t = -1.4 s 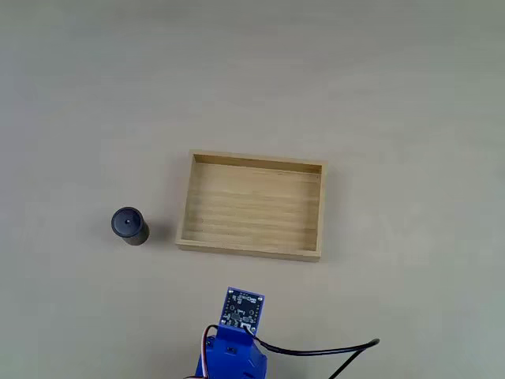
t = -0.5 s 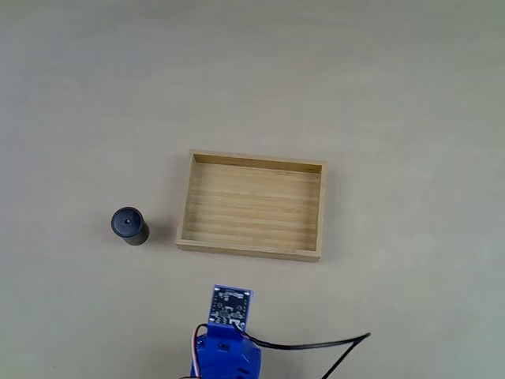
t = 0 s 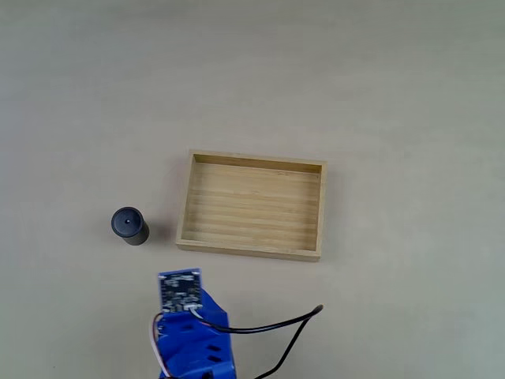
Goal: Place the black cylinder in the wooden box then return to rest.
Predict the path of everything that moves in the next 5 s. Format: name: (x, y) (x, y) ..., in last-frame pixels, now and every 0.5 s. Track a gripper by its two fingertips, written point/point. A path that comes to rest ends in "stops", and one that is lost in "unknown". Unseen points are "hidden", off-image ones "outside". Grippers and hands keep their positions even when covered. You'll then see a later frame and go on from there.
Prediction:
blue robot gripper: (181, 295)/(199, 289) (158, 274)/(182, 266) (134, 253)/(166, 242) (123, 241)/(157, 231) (120, 237)/(152, 227) (117, 232)/(148, 223) (117, 231)/(146, 221) (117, 229)/(144, 221) (118, 228)/(143, 220) (135, 223)/(162, 217) (157, 217)/(185, 213)

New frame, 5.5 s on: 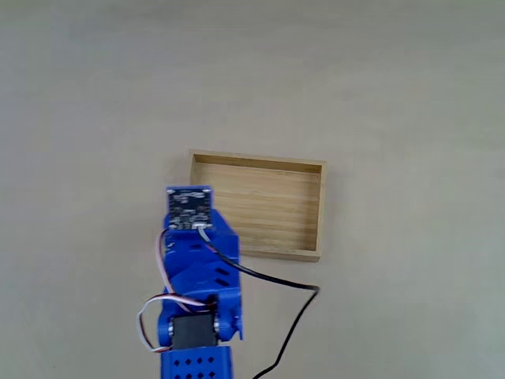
blue robot gripper: (179, 211)/(209, 209) (234, 194)/(264, 197) (238, 195)/(266, 197) (238, 201)/(266, 204) (238, 202)/(265, 204) (239, 203)/(274, 202) (239, 197)/(278, 196) (230, 199)/(266, 199) (220, 231)/(248, 230) (224, 268)/(244, 268) (228, 305)/(240, 306)

